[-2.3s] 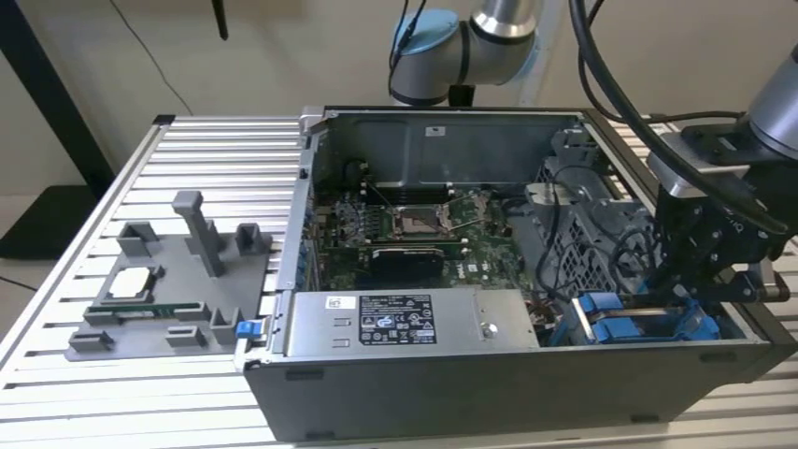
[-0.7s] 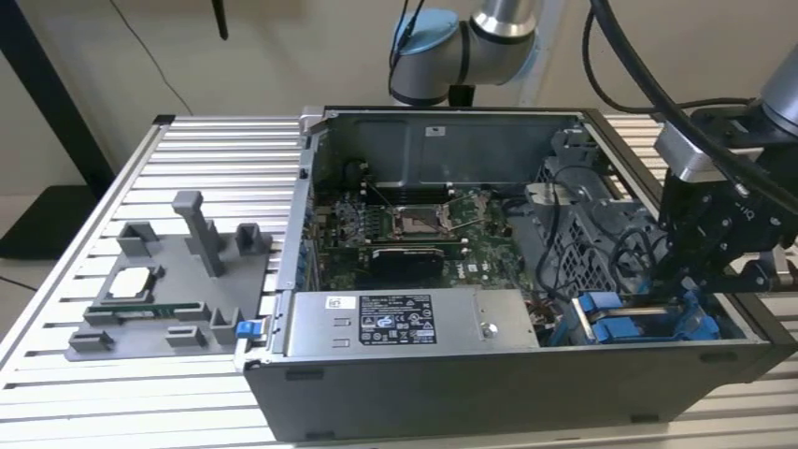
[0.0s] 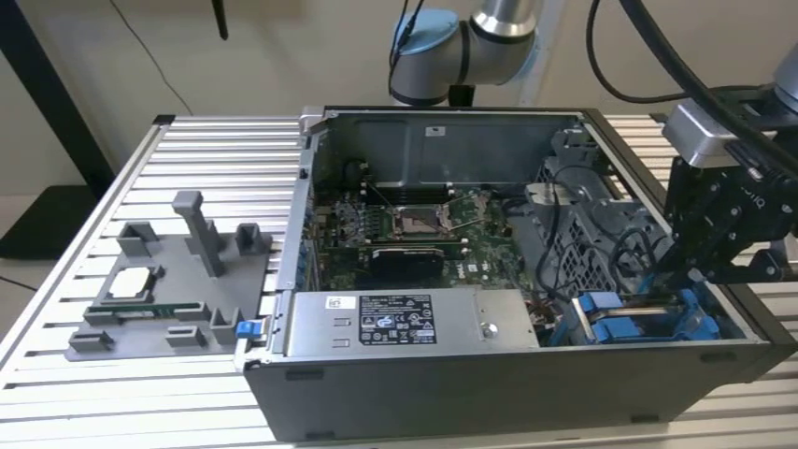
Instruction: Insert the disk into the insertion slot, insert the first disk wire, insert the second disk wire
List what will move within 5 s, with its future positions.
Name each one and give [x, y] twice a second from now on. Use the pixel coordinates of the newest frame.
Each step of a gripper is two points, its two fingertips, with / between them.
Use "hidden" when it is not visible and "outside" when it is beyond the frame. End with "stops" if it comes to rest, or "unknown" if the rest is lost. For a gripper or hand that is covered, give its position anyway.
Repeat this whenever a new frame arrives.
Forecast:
gripper: [657, 231]/[707, 306] [657, 231]/[709, 306] [662, 228]/[714, 302] [665, 219]/[718, 293] [661, 212]/[713, 284] [661, 207]/[712, 278] [668, 206]/[720, 276] [674, 206]/[726, 276] stops

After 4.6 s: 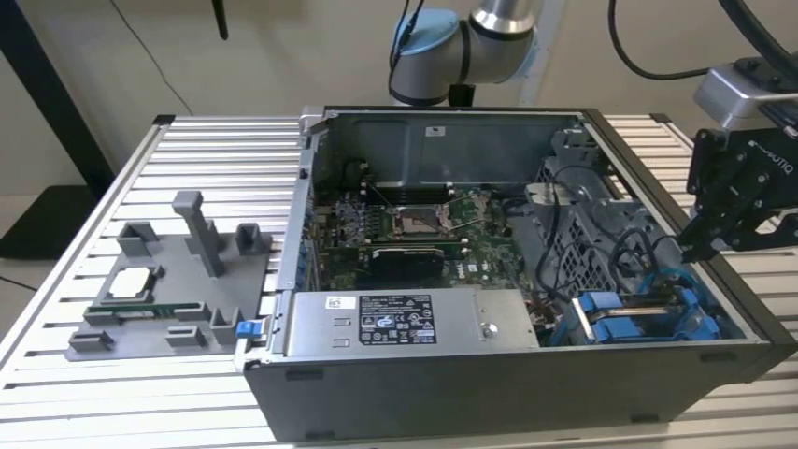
gripper: [677, 205]/[730, 275] [678, 207]/[730, 276] [676, 207]/[727, 277] [680, 223]/[711, 267] [689, 250]/[689, 250] [690, 251]/[690, 251] [690, 245]/[690, 245] [689, 237]/[689, 237] [686, 232]/[686, 232] [682, 229]/[682, 229] [674, 228]/[674, 228]

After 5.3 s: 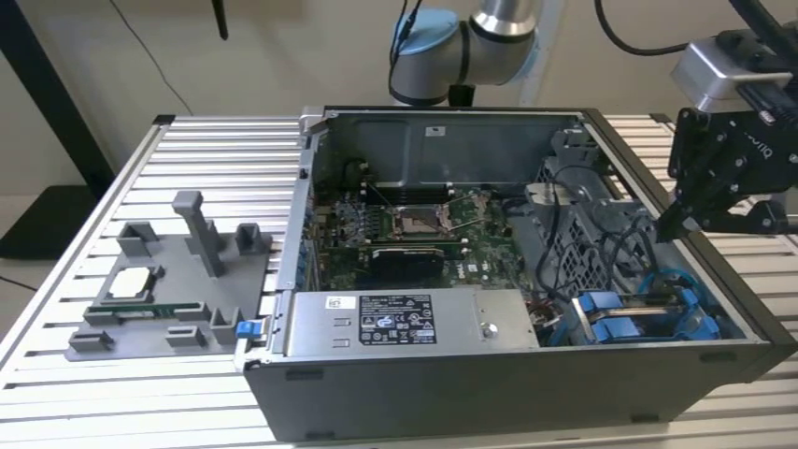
gripper: [668, 229]/[668, 229] [656, 232]/[656, 232] [651, 237]/[651, 237] [656, 250]/[656, 250] [653, 260]/[653, 260] [645, 268]/[645, 268] [642, 275]/[642, 275] [644, 280]/[644, 280] [648, 281]/[648, 281] stops

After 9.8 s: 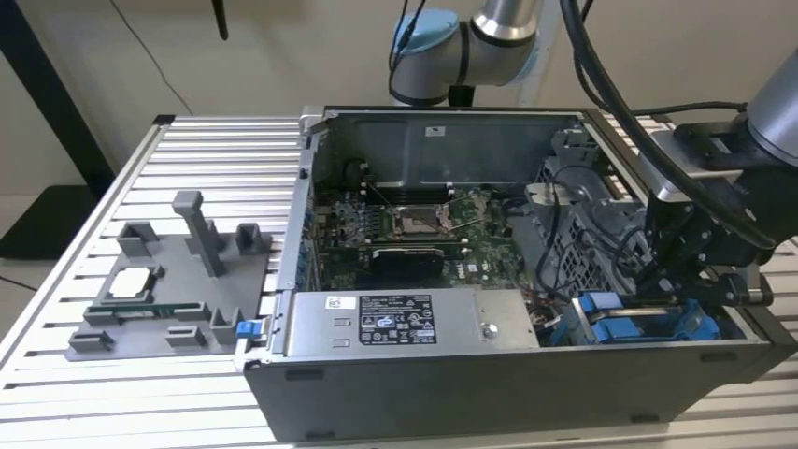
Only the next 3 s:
gripper: [647, 285]/[647, 285] [646, 286]/[646, 286] [640, 273]/[655, 302] [638, 237]/[679, 316] [646, 223]/[691, 304] [652, 214]/[698, 295] [659, 203]/[707, 284]

